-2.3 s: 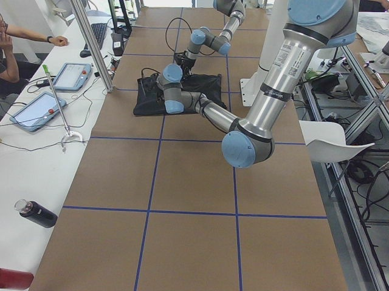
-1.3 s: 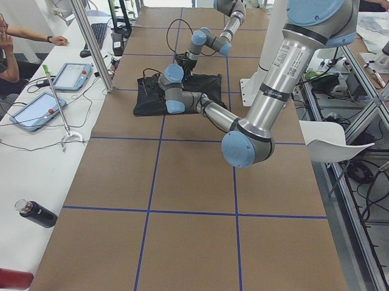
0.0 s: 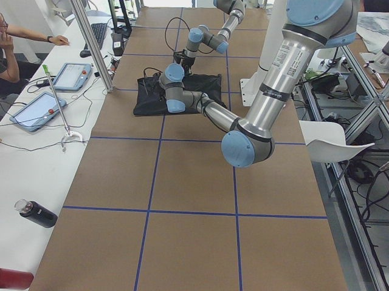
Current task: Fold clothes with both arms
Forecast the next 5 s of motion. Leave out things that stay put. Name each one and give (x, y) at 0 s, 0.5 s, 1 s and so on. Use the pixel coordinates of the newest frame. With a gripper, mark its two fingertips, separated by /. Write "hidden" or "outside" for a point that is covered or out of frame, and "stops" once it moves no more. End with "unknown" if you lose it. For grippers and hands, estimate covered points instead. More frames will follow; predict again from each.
robot's left gripper: (161, 98)/(157, 83) (161, 98)/(157, 83) (161, 99)/(157, 84) (161, 98)/(157, 83) (163, 94)/(160, 78) (167, 85)/(166, 69) (168, 81)/(167, 65) stops
robot's right gripper: (186, 77)/(186, 77) (190, 73)/(190, 73) (192, 71)/(191, 70) (188, 70)/(185, 65) (181, 75)/(177, 67) (175, 80)/(172, 71) (173, 80)/(170, 71) (172, 78)/(169, 70) stops

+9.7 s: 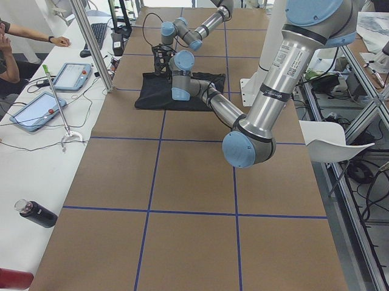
robot's left gripper: (170, 77)/(170, 60) (170, 78)/(170, 61) (170, 78)/(170, 61) (170, 78)/(170, 61) (170, 77)/(170, 60) (170, 77)/(170, 60) (170, 77)/(170, 61) (174, 77)/(173, 60) (196, 80)/(193, 64) (217, 91)/(213, 77) (222, 103)/(217, 90)
robot's right gripper: (172, 71)/(168, 63) (168, 70)/(164, 62) (164, 71)/(160, 63) (162, 74)/(158, 66) (162, 75)/(158, 67) (163, 75)/(159, 66) (161, 72)/(157, 64) (166, 64)/(162, 57) (179, 55)/(177, 48) (191, 54)/(191, 49) (198, 56)/(198, 53)

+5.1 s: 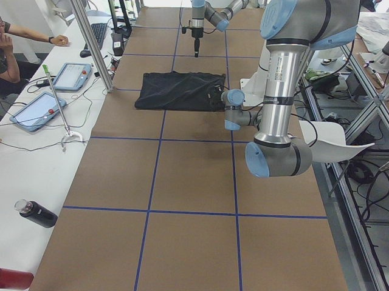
robot's left gripper: (222, 104)/(217, 91) (223, 108)/(219, 95) (226, 108)/(221, 95) (226, 107)/(223, 97) (227, 108)/(223, 98) stops
robot's right gripper: (198, 57)/(199, 54) (200, 57)/(201, 54) (200, 57)/(201, 54) (200, 57)/(201, 54) (200, 57)/(201, 54) (201, 57)/(202, 54) (202, 59)/(204, 56) (209, 66)/(211, 63) (217, 73)/(220, 68) (223, 77)/(226, 71) (224, 78)/(227, 72)

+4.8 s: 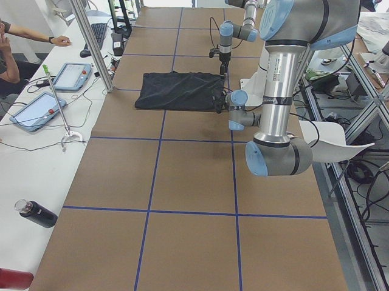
black garment: (181, 92) (181, 92) (181, 92) (181, 92) (181, 92) (181, 92) (181, 92) (181, 92) (181, 92) (186, 91) (191, 91)
robot's left gripper: (225, 101)/(225, 101) (225, 102)/(225, 101) (225, 102)/(225, 101) (225, 102)/(225, 102) (225, 102)/(225, 102) (225, 102)/(225, 101) (225, 102)/(225, 101) (225, 102)/(225, 102) (225, 102)/(225, 102) (225, 96)/(225, 96) (231, 92)/(231, 91)
robot's right gripper: (225, 78)/(228, 72) (223, 79)/(226, 73) (222, 80)/(225, 74) (222, 80)/(225, 74) (222, 80)/(226, 74) (223, 81)/(226, 74) (223, 81)/(226, 75) (224, 81)/(226, 77) (224, 80)/(224, 80) (224, 78)/(224, 78) (232, 73)/(232, 73)

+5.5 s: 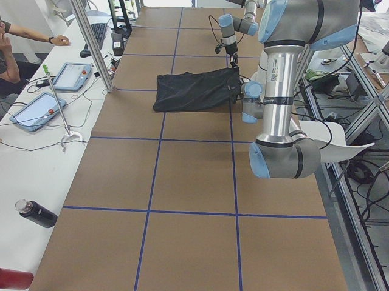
black garment: (196, 91) (192, 92) (188, 92) (184, 93) stops
robot's left gripper: (243, 89)/(243, 88) (242, 81)/(242, 81) (218, 76)/(218, 75) (187, 78)/(187, 77) (175, 86)/(175, 86) (173, 89)/(173, 89) (172, 90)/(172, 90) (170, 90)/(170, 90) (168, 93)/(165, 82) (167, 96)/(162, 82) (164, 101)/(162, 86)
robot's right gripper: (239, 70)/(239, 69) (229, 66)/(229, 65) (214, 61)/(214, 61) (204, 64)/(204, 64) (186, 64)/(186, 64) (177, 65)/(178, 65) (175, 67)/(175, 67) (173, 68)/(175, 68) (170, 68)/(178, 65) (169, 65)/(176, 63) (169, 53)/(175, 48)

